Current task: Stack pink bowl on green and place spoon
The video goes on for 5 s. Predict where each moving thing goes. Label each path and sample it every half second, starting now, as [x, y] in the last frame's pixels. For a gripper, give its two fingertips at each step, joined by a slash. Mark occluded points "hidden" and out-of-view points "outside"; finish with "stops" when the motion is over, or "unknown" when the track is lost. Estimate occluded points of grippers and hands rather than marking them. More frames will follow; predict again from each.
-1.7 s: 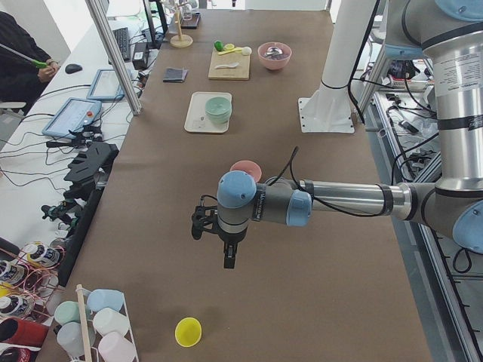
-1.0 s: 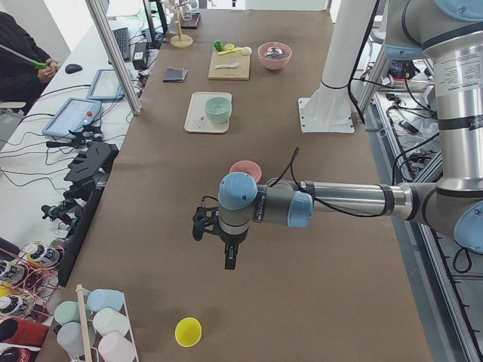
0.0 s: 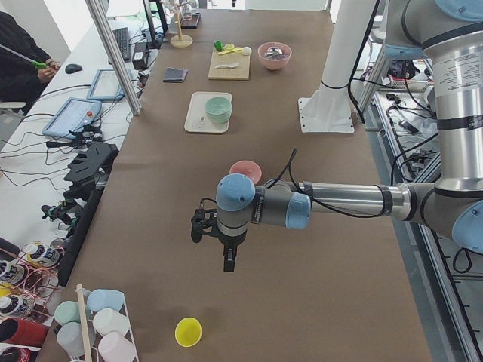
robot's left gripper: [229, 266]/[231, 239] [225, 264]/[228, 237] [220, 263]/[223, 235] [210, 254]/[216, 227] [207, 248]/[212, 222] [210, 213]/[211, 188] [231, 191]/[229, 170] [243, 192]/[242, 173] [248, 192]/[247, 175] [248, 191]/[247, 180] [247, 190]/[247, 184]

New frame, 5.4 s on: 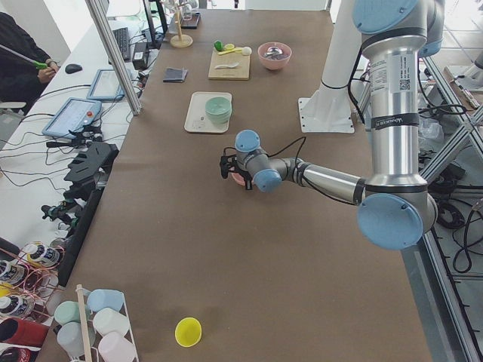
small pink bowl: [246, 172] [230, 153] [214, 134] [201, 119] [200, 118] [199, 118] [199, 118] [199, 118] [204, 108] [211, 97] [214, 97]
white spoon: [227, 66] [227, 66] [227, 66] [227, 66] [227, 66] [227, 66] [227, 65] [227, 65] [221, 58] [213, 49] [210, 48]
robot's left gripper: [247, 184]/[247, 183] [231, 163]/[230, 162] [212, 141]/[212, 140] [207, 132]/[207, 131] [206, 131]/[205, 130] [205, 131]/[205, 130] [205, 131]/[205, 130] [205, 131]/[205, 130] [201, 122]/[201, 121] [213, 108]/[213, 108] [220, 110]/[220, 109]
robot's right gripper: [237, 8]/[238, 4] [231, 12]/[232, 7] [220, 33]/[219, 26] [219, 54]/[217, 46] [222, 66]/[221, 59] [224, 70]/[222, 63] [224, 69]/[223, 65] [223, 68]/[223, 67] [216, 60]/[216, 59] [207, 50]/[207, 49] [204, 48]/[204, 47]

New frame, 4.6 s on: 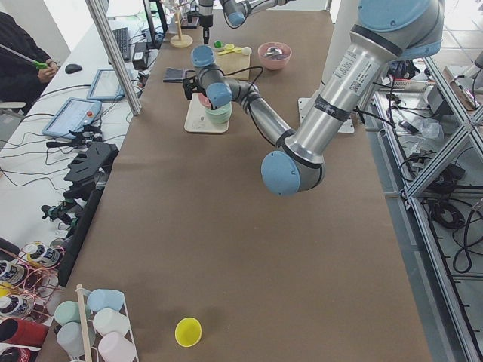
small pink bowl: [211, 96] [215, 97] [218, 99] [219, 101] [218, 103] stops
white spoon: [212, 48] [210, 48] [208, 48] [208, 48] [208, 48] [208, 48] [208, 48] [208, 48] [208, 59] [210, 79] [211, 91]
robot's left gripper: [215, 108]/[214, 107] [221, 110]/[221, 109] [222, 109]/[222, 109] [221, 112]/[221, 111] [219, 113]/[219, 112] [218, 112]/[218, 111] [217, 115]/[216, 111] [212, 116]/[211, 100] [189, 123]/[187, 104] [170, 164]/[171, 143] [168, 183]/[172, 162]
robot's right gripper: [207, 50]/[207, 49] [204, 48]/[204, 47] [203, 49]/[204, 48] [203, 49]/[203, 48] [204, 49]/[204, 48] [204, 49]/[204, 48] [204, 49]/[204, 48] [204, 50]/[204, 48] [206, 55]/[206, 55] [204, 80]/[205, 79] [205, 92]/[206, 91]

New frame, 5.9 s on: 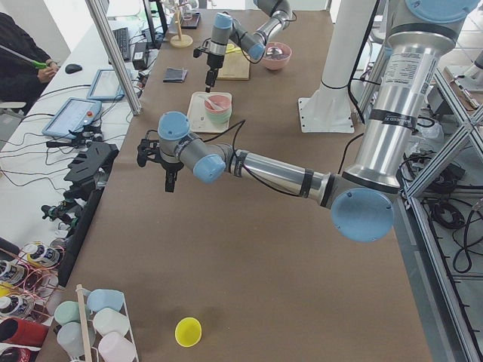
robot's left gripper: [170, 189]/[174, 167] [174, 211]/[178, 189] [180, 231]/[184, 208] [196, 262]/[200, 236] [205, 278]/[209, 251] [196, 269]/[199, 242] [197, 267]/[200, 240] [198, 262]/[201, 235] stops
robot's right gripper: [207, 93]/[211, 88] [206, 69]/[208, 62] [217, 27]/[216, 19] [231, 10]/[230, 4] [240, 10]/[240, 3] [241, 8]/[242, 2] stops

